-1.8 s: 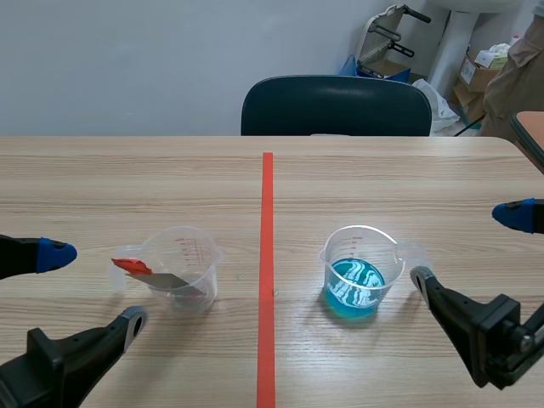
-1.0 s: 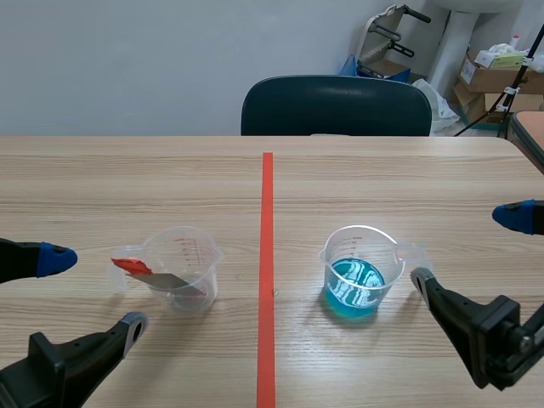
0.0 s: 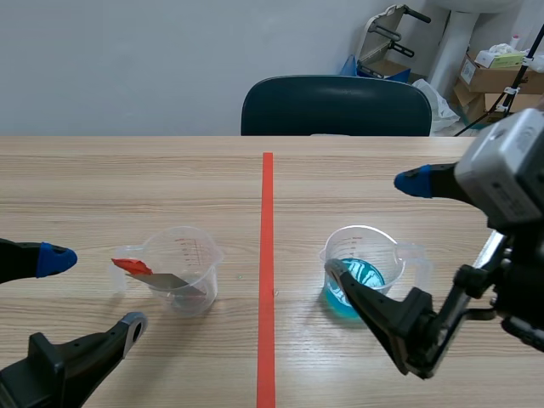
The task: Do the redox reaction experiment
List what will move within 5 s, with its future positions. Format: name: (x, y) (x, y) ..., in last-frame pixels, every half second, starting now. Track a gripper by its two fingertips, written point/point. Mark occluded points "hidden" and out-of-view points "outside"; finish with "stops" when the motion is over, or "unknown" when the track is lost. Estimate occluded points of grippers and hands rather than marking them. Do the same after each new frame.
metal strip with red tab: (160, 280) (160, 280) (160, 280) (161, 277) (163, 273) (164, 269) (148, 220) (131, 172) (118, 134) stops
robot's left gripper: (73, 264)/(136, 314) (63, 264)/(128, 318) outside/(20, 395) outside outside outside outside stops
robot's right gripper: (339, 259)/(403, 184) (244, 250)/(302, 160) (193, 269)/(238, 175) (113, 294)/(159, 193) (134, 262)/(149, 228) (139, 238)/(139, 236) (107, 173)/(108, 172) (81, 61)/(82, 60) (79, 41)/(81, 40) stops

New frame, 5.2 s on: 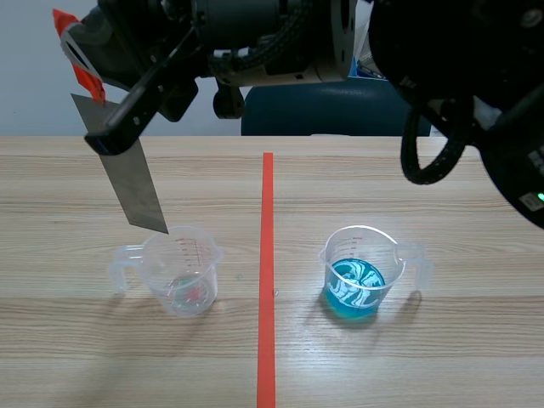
metal strip with red tab: (116, 137) (116, 137) (115, 137) (115, 136) (121, 135) (151, 129) (213, 120) (296, 118) (362, 146) (395, 164) (398, 163)
robot's right gripper: (79, 42)/(81, 40) (79, 41)/(81, 40) (79, 41)/(81, 40) (78, 40)/(80, 39) (78, 40)/(80, 39) (95, 36)/(97, 34) (198, 33)/(199, 32) (310, 15)/(311, 14) (383, 58)/(384, 57) (421, 98)/(422, 97) (420, 76)/(421, 75)

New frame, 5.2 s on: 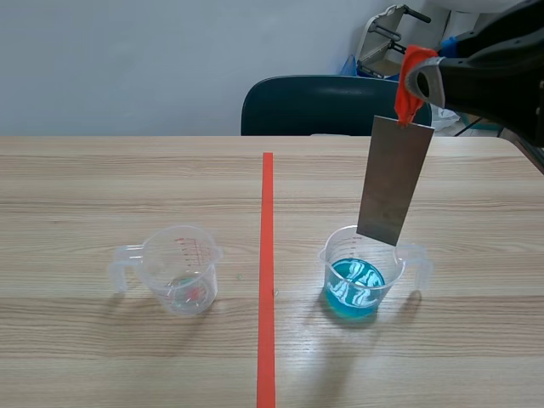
robot's left gripper: outside outside outside outside outside outside outside outside outside (63, 236)/(63, 236) (216, 182)/(216, 182)

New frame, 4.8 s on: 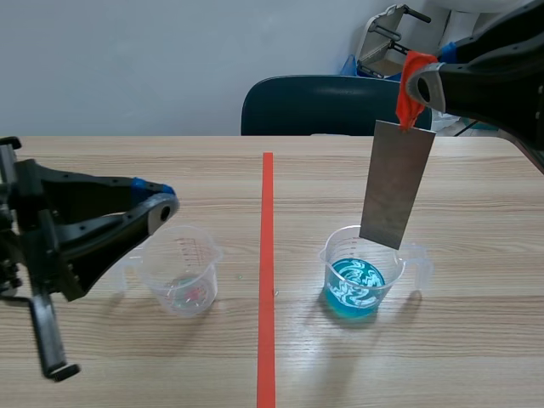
robot's left gripper: (163, 200)/(163, 200) (265, 191)/(265, 191) (322, 191)/(322, 191) (333, 189)/(333, 189) (328, 193)/(328, 193) (281, 216)/(281, 216) (239, 249)/(239, 249) (215, 288)/(218, 292) (191, 240)/(241, 318) stops

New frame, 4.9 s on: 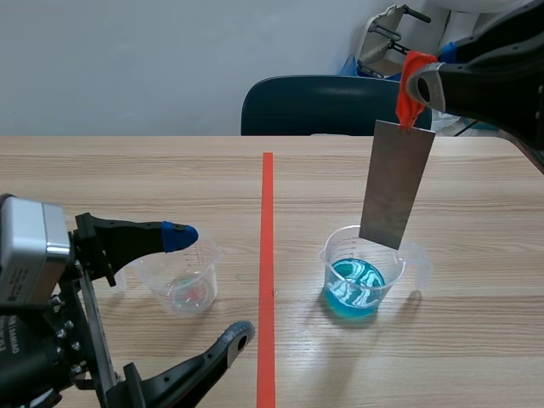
metal strip with red tab: (399, 166) (399, 166) (399, 166) (399, 166) (399, 166) (399, 166) (399, 166) (387, 179) (372, 209) (366, 229) (366, 238)
robot's left gripper: (191, 240)/(241, 319) (191, 241)/(241, 319) (191, 241)/(241, 319) (191, 241)/(241, 319) (191, 241)/(241, 319) (191, 241)/(241, 319) (191, 241)/(241, 319) (191, 241)/(241, 319) (191, 241)/(242, 319) (193, 256)/(241, 334) (193, 256)/(242, 333)
robot's right gripper: (420, 80)/(421, 78) (420, 80)/(421, 78) (420, 80)/(421, 78) (420, 80)/(421, 78) (420, 80)/(421, 78) (420, 80)/(421, 78) (420, 80)/(421, 79) (405, 97)/(406, 95) (395, 136)/(395, 135) (382, 169)/(382, 168) (376, 196)/(376, 195)

